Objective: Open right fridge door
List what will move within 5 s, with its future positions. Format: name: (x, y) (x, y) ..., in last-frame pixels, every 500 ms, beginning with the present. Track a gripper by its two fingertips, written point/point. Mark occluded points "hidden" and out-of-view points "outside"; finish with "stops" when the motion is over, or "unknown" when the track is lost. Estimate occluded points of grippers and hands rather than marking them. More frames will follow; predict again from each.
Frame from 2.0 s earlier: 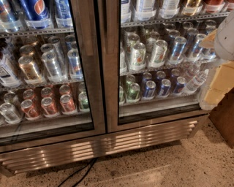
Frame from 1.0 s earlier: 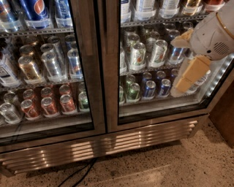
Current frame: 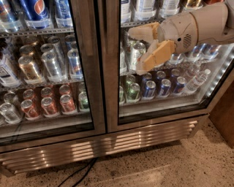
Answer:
steel-framed glass fridge door: (165, 59) (165, 59) (165, 59) (165, 59) (165, 59) (165, 59) (165, 59) (165, 59) (165, 59) (169, 61) (174, 63)
robot gripper with yellow fingers: (129, 33)/(139, 73) (128, 28)/(139, 70) (127, 24)/(140, 68) (125, 25)/(140, 68) (122, 24)/(144, 67) (120, 22)/(145, 66) (120, 22)/(143, 66) (120, 22)/(139, 63) (119, 17)/(135, 55) (119, 17)/(138, 54) (119, 17)/(142, 53)

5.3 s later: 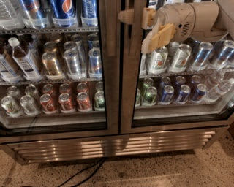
steel-framed glass fridge door: (177, 65) (177, 65) (177, 65) (177, 65) (177, 62) (174, 59) (170, 57) (159, 56) (145, 58) (129, 61) (114, 65)
robot gripper with yellow fingers: (119, 16)/(144, 52) (119, 16)/(129, 41) (119, 17)/(122, 32) (120, 17)/(121, 26) (124, 15)/(120, 28) (126, 15)/(121, 27) (127, 15)/(122, 26) (128, 13)/(122, 26) (126, 15)/(122, 27) (123, 19)/(121, 28) (120, 23)/(120, 30)

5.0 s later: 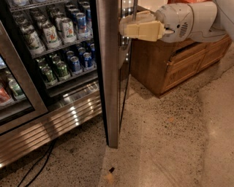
steel-framed glass fridge door: (114, 65) (112, 65) (111, 65) (110, 65) (111, 66) (110, 67) (106, 67) (104, 66) (105, 66) (105, 66) (98, 63)
robot gripper with yellow fingers: (120, 23)/(120, 30) (123, 20)/(128, 38) (125, 17)/(136, 46) (126, 16)/(140, 51) (123, 16)/(136, 47) (120, 19)/(131, 44) (117, 25)/(122, 42) (115, 29)/(117, 40) (115, 29)/(117, 40) (114, 29)/(118, 45) (116, 28)/(130, 58)

